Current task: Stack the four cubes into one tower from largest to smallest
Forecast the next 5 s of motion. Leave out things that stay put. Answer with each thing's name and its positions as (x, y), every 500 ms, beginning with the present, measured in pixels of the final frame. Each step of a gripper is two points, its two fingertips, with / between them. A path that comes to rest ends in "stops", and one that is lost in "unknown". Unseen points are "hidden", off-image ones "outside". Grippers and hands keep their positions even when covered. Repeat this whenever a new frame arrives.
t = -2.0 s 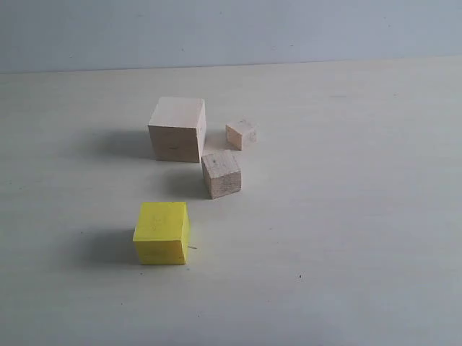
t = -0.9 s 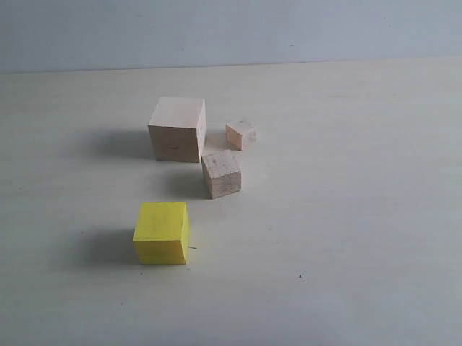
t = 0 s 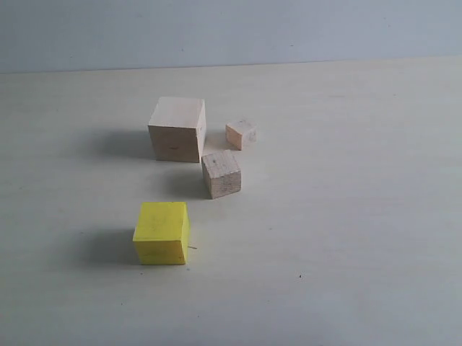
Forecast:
yellow cube: (162, 233) (162, 233) (162, 233) (162, 233) (162, 233) (162, 233) (162, 233) (162, 233) (162, 233) (162, 233) (171, 202)
robot's left gripper: outside outside outside outside outside outside outside outside/(0, 134) outside outside outside
robot's right gripper: outside outside outside outside (364, 151)/(364, 150) (317, 145)/(317, 145) (254, 147)/(254, 146) (178, 241)/(178, 239) (144, 248)/(146, 188) (148, 256)/(152, 194) (154, 253)/(157, 194)

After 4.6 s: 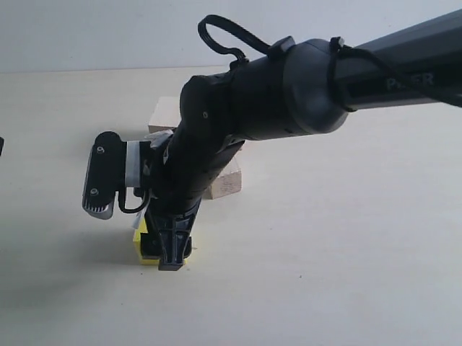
yellow cube: (162, 233) (174, 195) (186, 157) (200, 112) (192, 105) (184, 97) (179, 93) (178, 94) (176, 96) stops
robot's left gripper: outside outside outside outside outside outside outside (2, 200)/(2, 200) stops
robot's right gripper: (149, 257)/(153, 196) (156, 254)/(159, 196) (162, 253)/(165, 206) (190, 133)/(199, 90) (176, 90)/(188, 54) (167, 91)/(178, 57) (171, 103)/(181, 69) (171, 106)/(181, 73) (169, 108)/(177, 74) (169, 108)/(177, 73) (165, 108)/(175, 69)

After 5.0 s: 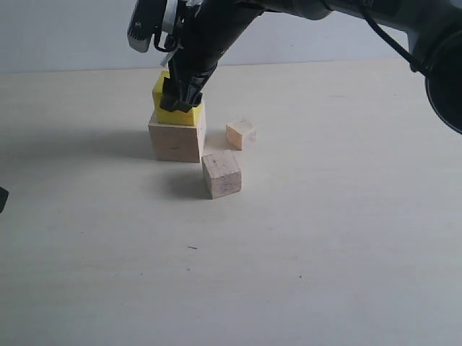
robot's left gripper: (2, 200)/(3, 200) (2, 199)/(3, 200) (3, 200)/(3, 200) (7, 190)/(8, 191) (24, 164)/(25, 164) (36, 62)/(37, 62) (112, 65)/(112, 65) (163, 75)/(163, 75) (178, 87)/(179, 86) (183, 90)/(183, 90) (184, 95)/(184, 95)
robot's right gripper: (165, 108)/(175, 69) (153, 52)/(175, 19) (197, 43)/(198, 43) (231, 92)/(231, 92) (245, 151)/(245, 151) (257, 168)/(258, 168) (278, 118)/(278, 118) (290, 121)/(290, 121) (297, 117)/(298, 117) (297, 112)/(298, 112) (300, 103)/(300, 103)

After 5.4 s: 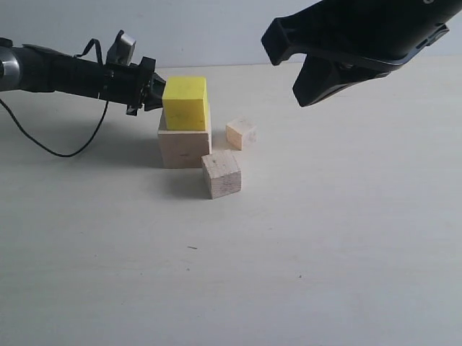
yellow cube: (185, 103) (186, 104) (190, 107) (199, 116) (199, 116) (199, 116) (199, 116) (199, 116) (199, 116) (198, 117) (195, 118)
large wooden cube: (185, 136) (186, 136) (189, 141) (197, 150) stops
medium wooden cube: (222, 174) (222, 174) (222, 174) (226, 179) (226, 179) (226, 179) (226, 179) (226, 179) (226, 179) (225, 182) (222, 189)
robot's left gripper: (190, 103)/(190, 102) (191, 104)/(191, 104) (190, 113)/(190, 113) (202, 126)/(202, 126) (202, 126)/(202, 126) (199, 116)/(199, 116) (156, 118)/(156, 118) (138, 140)/(138, 140) (127, 123)/(127, 123) (124, 136)/(124, 135) (123, 146)/(123, 145)
robot's right gripper: (298, 99)/(299, 99) (298, 99)/(298, 99) (295, 94)/(296, 94) (295, 94)/(296, 94) (297, 97)/(298, 97) (304, 96)/(305, 96) (323, 76)/(323, 76) (270, 144)/(270, 144) (242, 137)/(242, 137) (228, 150)/(228, 150) (221, 158)/(222, 158)

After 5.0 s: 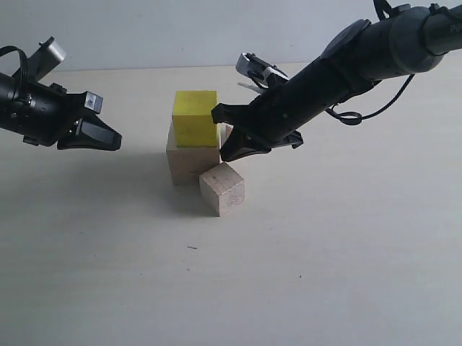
medium wooden cube: (222, 189) (222, 189) (222, 189) (222, 189) (222, 189) (222, 189) (222, 189) (222, 189) (222, 190) (238, 144) (221, 79)
robot's left gripper: (123, 146)/(123, 145) (122, 145)/(122, 144) (101, 105)/(102, 105) (21, 52)/(22, 52) outside outside outside stops
robot's right gripper: (221, 158)/(222, 158) (222, 159)/(222, 159) (273, 79)/(273, 79) (242, 163)/(243, 163) (242, 203)/(252, 195) (197, 204)/(241, 174) (211, 203)/(255, 174) (206, 201)/(249, 177) (215, 207)/(245, 190) (239, 161)/(276, 141) (224, 86)/(258, 60)

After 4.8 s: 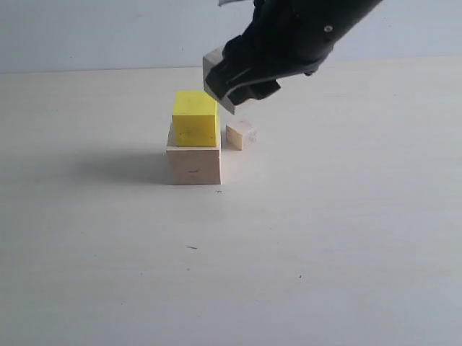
medium wooden cube: (227, 79) (210, 80) (193, 81) (186, 81) (193, 78) (194, 79) (192, 82) (191, 86) (191, 90) stops
robot's left gripper: outside outside outside (23, 134)/(24, 134) (47, 148)/(47, 148) (53, 155)/(54, 155) (55, 157)/(55, 157) (55, 157)/(55, 157) (55, 157)/(55, 157) (55, 156)/(55, 157) (57, 159)/(58, 160)
robot's right gripper: (230, 102)/(268, 78) (214, 86)/(250, 62) (183, 75)/(229, 73) (172, 64)/(218, 64) (165, 78)/(210, 80) (173, 85)/(216, 85) (173, 88)/(216, 88) (169, 88)/(211, 89) (170, 94)/(212, 94) stops

